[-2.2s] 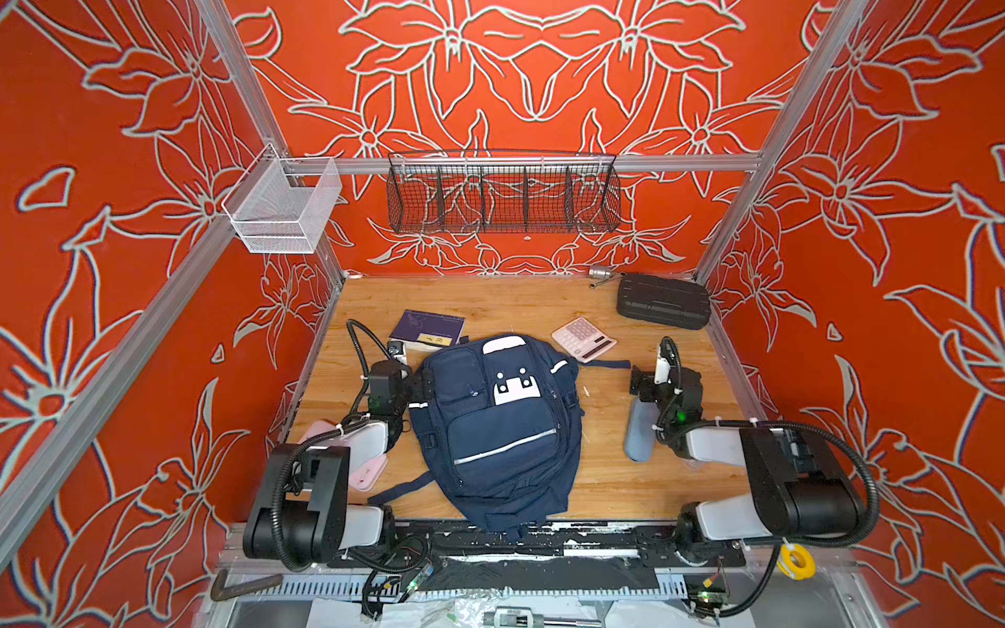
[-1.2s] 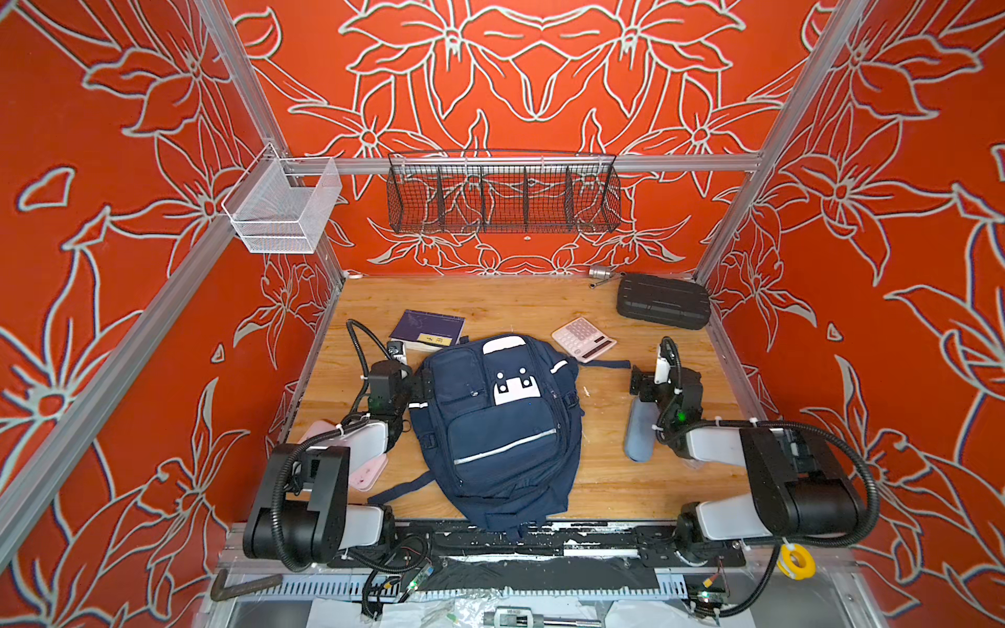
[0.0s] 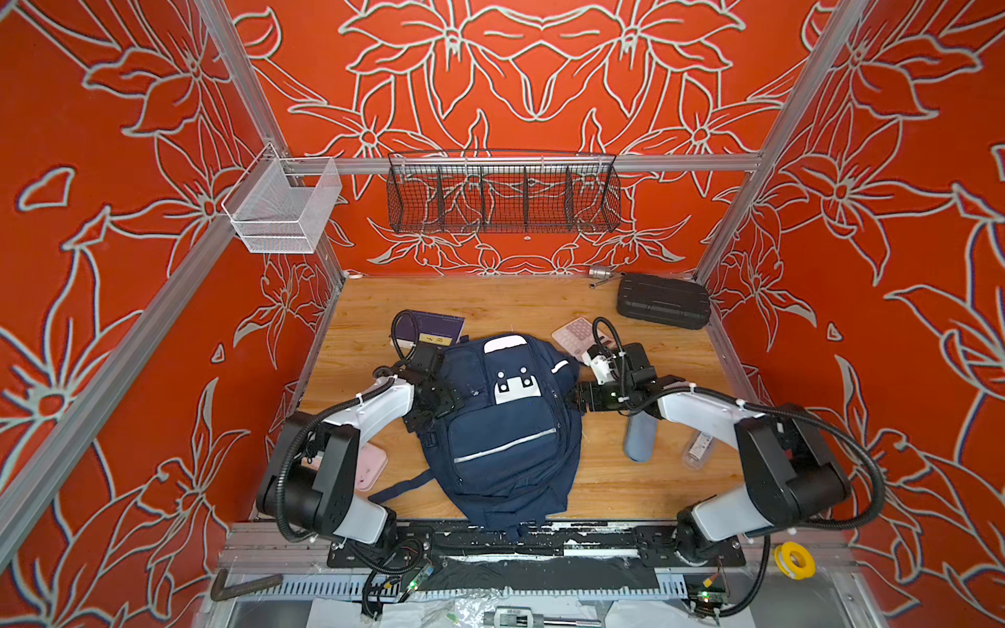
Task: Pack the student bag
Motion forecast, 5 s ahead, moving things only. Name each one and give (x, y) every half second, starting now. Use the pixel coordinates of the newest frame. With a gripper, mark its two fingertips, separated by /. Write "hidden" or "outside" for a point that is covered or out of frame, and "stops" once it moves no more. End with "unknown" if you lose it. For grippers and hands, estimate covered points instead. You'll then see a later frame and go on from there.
navy blue backpack: (496, 427) (502, 404) (498, 381) (496, 377) stops
left gripper: (438, 422)/(454, 407) (445, 378)/(453, 371) (459, 335)/(463, 330) (508, 373)/(518, 363) (543, 402)/(555, 392) (555, 411)/(565, 404) (551, 403)/(560, 397) (537, 387)/(543, 383) (523, 392)/(529, 387) stops
right gripper: (573, 403)/(575, 389) (569, 392)/(570, 385) (563, 383)/(565, 377) (584, 363)/(583, 350) (613, 357)/(609, 341) (631, 369)/(625, 353) (624, 390)/(616, 374) (597, 403)/(590, 387) (567, 395)/(565, 381) (554, 386)/(554, 373) (551, 378)/(553, 371)

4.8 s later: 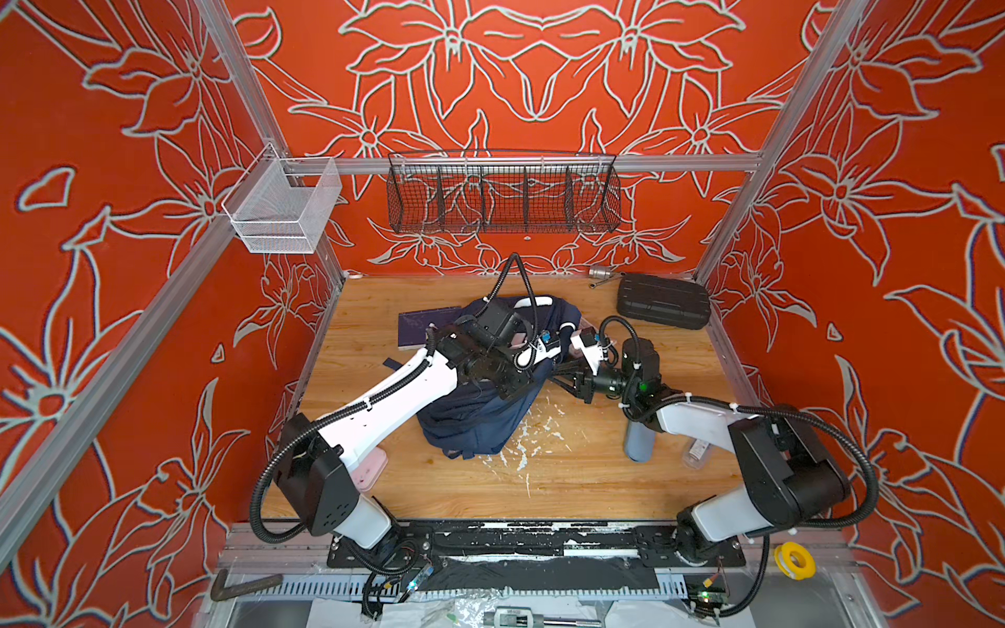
left gripper: (518, 388)/(525, 383) (518, 388)/(525, 383) (520, 386)/(526, 381) (524, 383)/(530, 379) (534, 374)/(540, 369) (543, 369)/(550, 364) (543, 366)/(550, 361) (540, 353)/(551, 339) (513, 389)/(527, 378) (502, 411)/(515, 403) (508, 409)/(516, 403)
right gripper: (551, 380)/(553, 371) (551, 375)/(553, 371) (552, 375)/(553, 370) (555, 374)/(556, 369) (558, 374)/(561, 369) (561, 378)/(564, 374) (556, 385)/(559, 380) (551, 394)/(554, 389) (557, 397)/(560, 393) stops

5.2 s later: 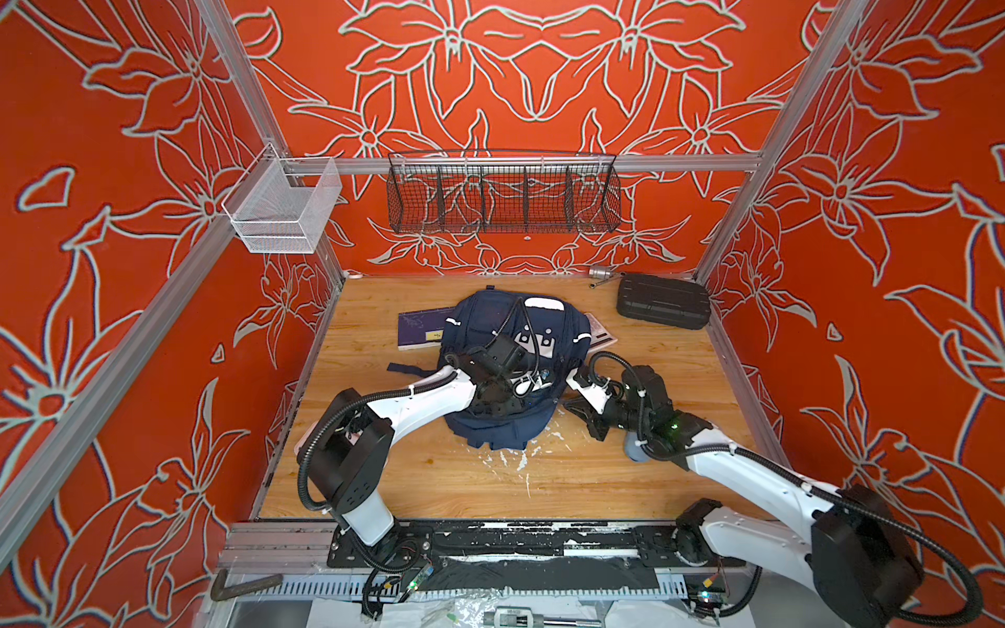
navy blue backpack: (510, 366) (508, 362) (502, 359) (497, 354) (487, 344) (482, 363) (484, 364) (487, 355) (495, 358) stops
dark purple book with yellow label: (429, 328) (423, 330) (411, 333) stops
left gripper: (510, 408)/(517, 403) (515, 380)/(521, 375) (513, 359)/(519, 354) (509, 348)/(516, 343) (510, 334)/(517, 330) (502, 353)/(509, 350) (512, 349)/(518, 345) (520, 334)/(526, 331) (520, 325)/(526, 322) (529, 328)/(542, 317) (515, 391)/(529, 382)
right gripper: (559, 400)/(562, 396) (556, 379)/(559, 375) (551, 354)/(554, 349) (541, 350)/(544, 345) (532, 342)/(535, 338) (539, 349)/(542, 344) (531, 364)/(534, 360) (512, 382)/(515, 377) (513, 389)/(517, 385) (532, 396)/(535, 391) (542, 397)/(545, 392)

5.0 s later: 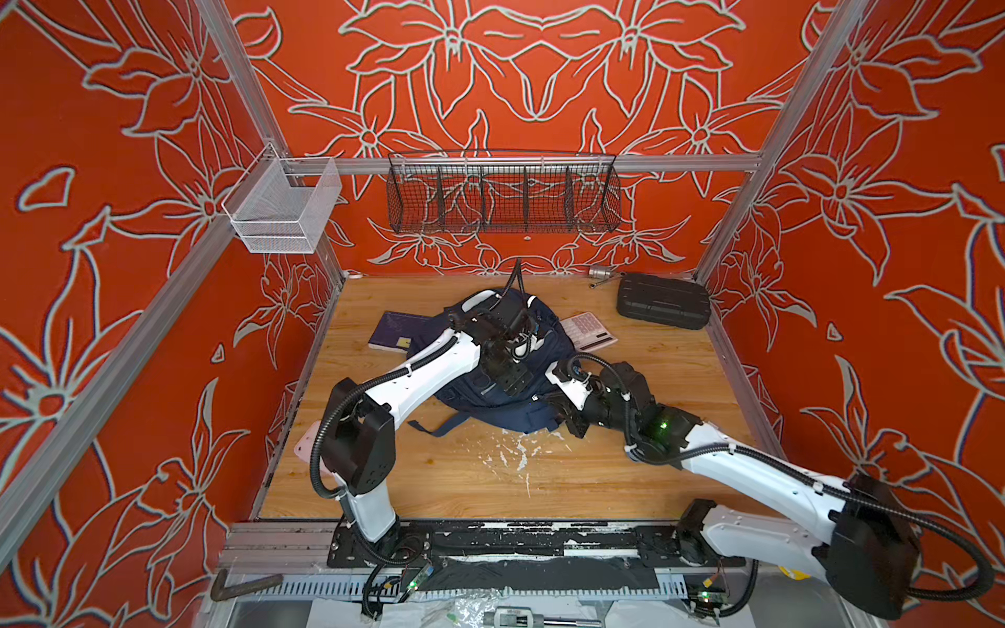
navy blue backpack: (493, 361) (493, 361) (500, 357) (528, 341) (533, 331) (541, 323) (551, 328) (558, 337) (537, 350) (528, 364) (516, 369)
left gripper: (515, 391)/(529, 382) (529, 392)/(540, 384) (531, 372)/(538, 367) (529, 321)/(535, 316) (528, 305)/(534, 300) (526, 295)/(533, 290) (525, 294)/(532, 289) (524, 294)/(531, 289) (524, 300)/(530, 296) (528, 326)/(538, 319) (499, 331)/(512, 317)
right gripper: (542, 397)/(545, 392) (542, 397)/(545, 392) (540, 394)/(543, 389) (528, 379)/(531, 374) (514, 377)/(517, 372) (502, 386)/(505, 381) (490, 394)/(494, 387) (482, 399)/(488, 391) (531, 379)/(550, 372) (569, 375)/(585, 371) (569, 365)/(579, 355)

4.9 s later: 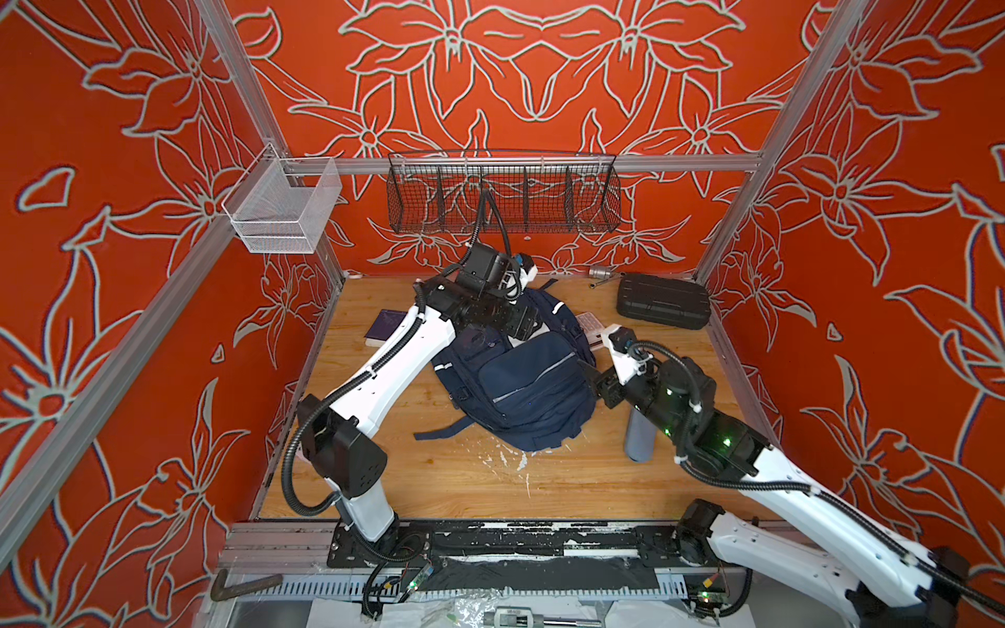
dark purple book with yellow label: (402, 331) (402, 331) (402, 331) (400, 332) (397, 332) (396, 332) (413, 325) (448, 316) (459, 335) stops
left gripper: (523, 338)/(539, 325) (436, 321)/(440, 305) (411, 338)/(415, 323) (406, 336)/(409, 324) (401, 335)/(403, 325) (398, 329)/(399, 320) (408, 306)/(410, 300) (433, 295)/(434, 291) (457, 313)/(459, 308) (464, 315)/(465, 310) (466, 315)/(468, 310)
right gripper: (586, 377)/(597, 367) (521, 340)/(529, 330) (492, 349)/(501, 341) (486, 346)/(495, 337) (481, 343)/(490, 334) (475, 340)/(482, 330) (469, 337)/(476, 327) (476, 333)/(482, 323) (503, 339)/(506, 324) stops

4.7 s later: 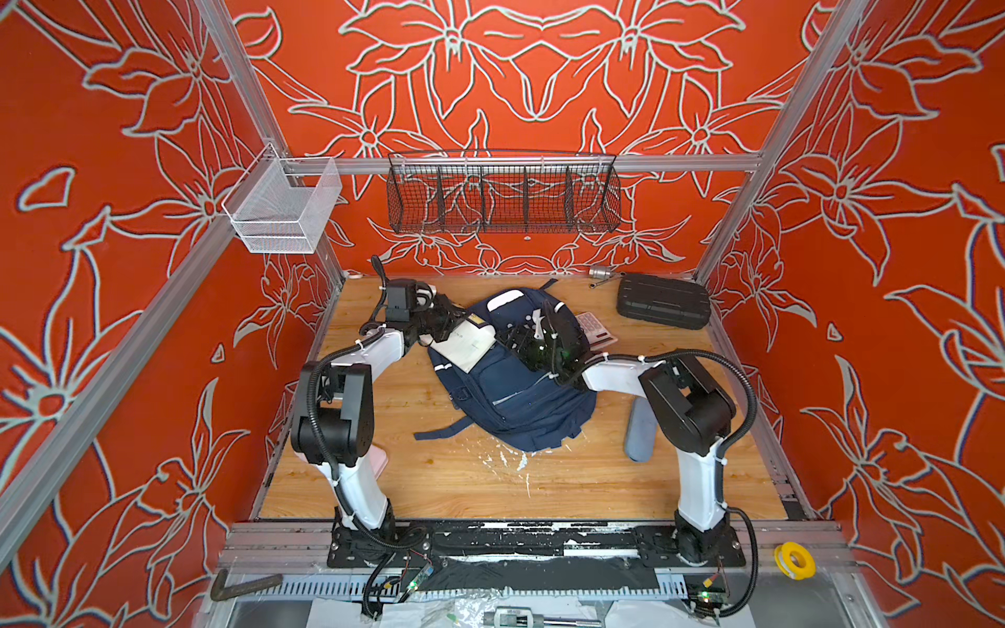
dark purple book with yellow label: (463, 341) (464, 341) (465, 341) (465, 341) (464, 338) (468, 333) (479, 330) (481, 330) (491, 323) (523, 320) (561, 327)
left gripper: (465, 316)/(466, 311) (467, 315)/(469, 310) (470, 314)/(471, 309) (455, 322)/(459, 308) (437, 334)/(442, 313) (434, 335)/(437, 319) (436, 328)/(443, 315) (458, 326)/(460, 318) (471, 318)/(471, 313) (500, 316)/(500, 310) (519, 318)/(520, 306)
right gripper: (502, 345)/(506, 331) (499, 344)/(502, 330) (495, 342)/(498, 330) (493, 342)/(496, 332) (492, 334)/(494, 327) (496, 319)/(497, 312) (506, 314)/(508, 307) (510, 312)/(512, 303) (544, 308)/(540, 295) (566, 319)/(563, 307) (585, 334)/(585, 325)

